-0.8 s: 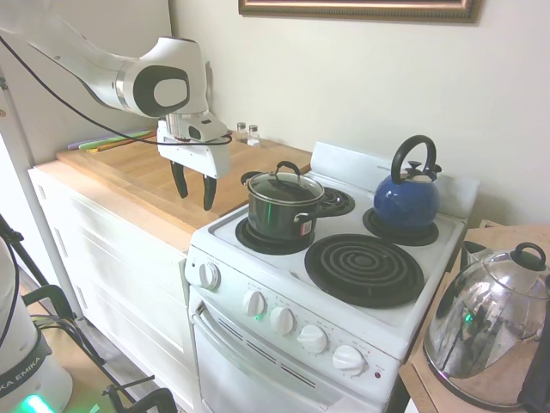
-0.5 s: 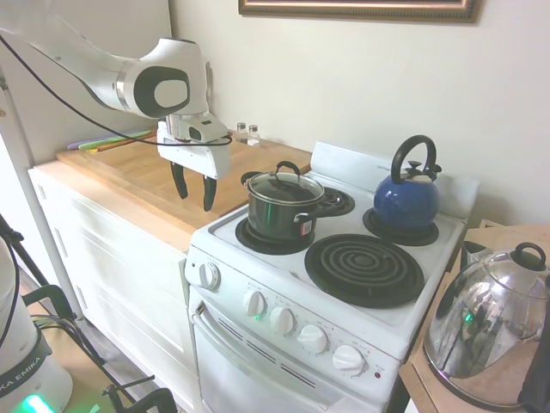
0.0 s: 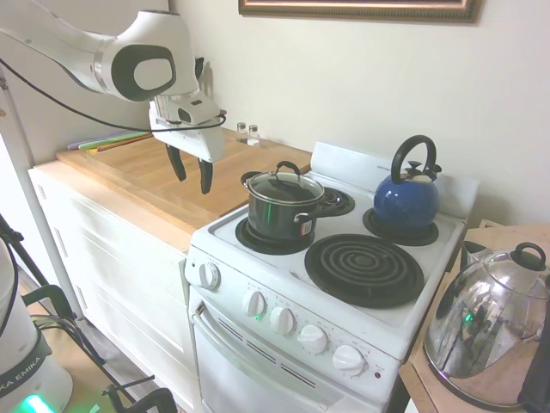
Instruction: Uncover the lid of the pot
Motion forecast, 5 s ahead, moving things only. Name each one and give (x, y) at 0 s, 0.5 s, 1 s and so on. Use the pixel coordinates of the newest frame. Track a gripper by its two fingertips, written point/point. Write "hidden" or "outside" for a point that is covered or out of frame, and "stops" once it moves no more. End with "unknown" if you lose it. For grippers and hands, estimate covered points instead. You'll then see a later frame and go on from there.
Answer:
glass lid with black handle: (286, 185) (286, 185) (286, 185) (286, 185) (286, 185) (287, 185) (293, 186) (295, 183) (287, 168) (244, 135) (220, 119)
gripper: (206, 189)/(184, 177) (223, 155)/(204, 142) (269, 147)/(256, 133) (280, 164)/(270, 150) (284, 173)/(276, 160) (288, 173)/(284, 165) (291, 171)/(290, 169) (293, 170)/(293, 170) (288, 155)/(288, 155) (236, 114)/(236, 114) (208, 101)/(208, 101)

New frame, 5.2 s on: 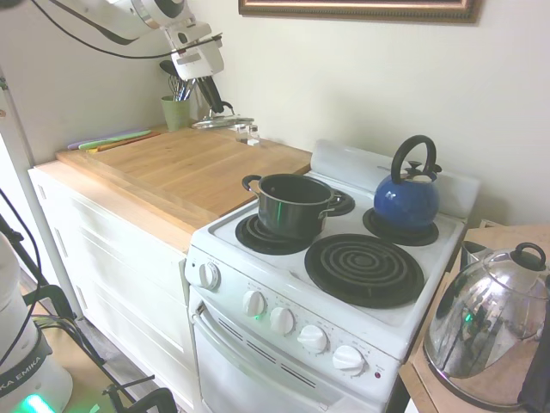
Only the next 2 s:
glass lid with black handle: (223, 120) (232, 133) (235, 142) (237, 152) (238, 159)
gripper: (217, 107)/(217, 107) (226, 120)/(226, 120) (232, 140)/(232, 140) (234, 144)/(234, 144) (234, 148)/(234, 148)

